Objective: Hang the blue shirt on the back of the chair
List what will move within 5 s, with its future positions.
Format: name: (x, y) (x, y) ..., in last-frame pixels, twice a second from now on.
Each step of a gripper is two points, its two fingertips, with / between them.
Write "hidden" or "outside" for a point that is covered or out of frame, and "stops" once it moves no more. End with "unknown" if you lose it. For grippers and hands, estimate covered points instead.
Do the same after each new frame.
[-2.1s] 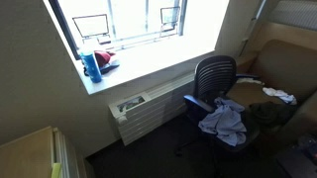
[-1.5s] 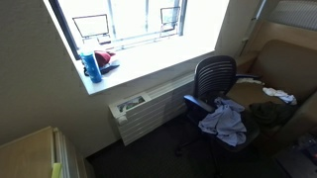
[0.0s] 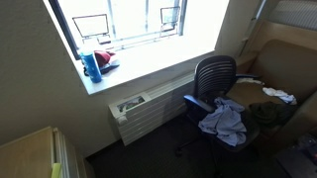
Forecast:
gripper: outside outside (309, 85)/(299, 92) (286, 98)/(277, 105) (276, 102)/(265, 107) (254, 110)/(244, 117) (249, 112)/(238, 117) (231, 116)/(220, 119) (229, 116)/(219, 119) (227, 119)/(219, 121) (225, 123)/(223, 123)

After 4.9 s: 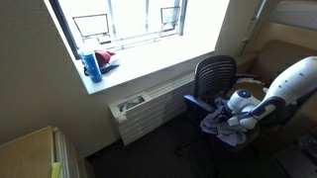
blue shirt: (224, 122) (224, 122) (225, 120) (221, 113) (218, 105) (215, 93) (215, 69) (214, 54) (212, 47) (209, 40) (207, 34)
gripper: (225, 120)/(221, 121) (226, 126)/(226, 126) (221, 105)/(221, 105) (221, 71)/(221, 71) (227, 68)/(227, 68) (226, 75)/(226, 75) (223, 36)/(223, 36) (225, 10)/(225, 10) outside outside outside

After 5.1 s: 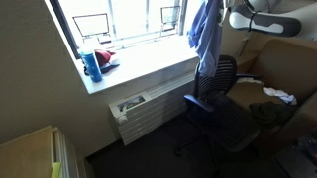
blue shirt: (207, 33) (220, 22) (228, 22) (238, 24) (243, 28) (237, 34) (235, 28) (239, 23) (230, 32) (211, 47) (212, 60)
gripper: outside outside outside outside outside outside outside outside outside (213, 7)/(214, 7) (213, 27)/(213, 27)

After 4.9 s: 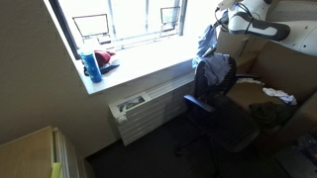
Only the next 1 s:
blue shirt: (212, 60) (213, 60) (210, 69)
gripper: (212, 26)/(212, 25) (222, 31)/(222, 31) (220, 33)/(222, 31)

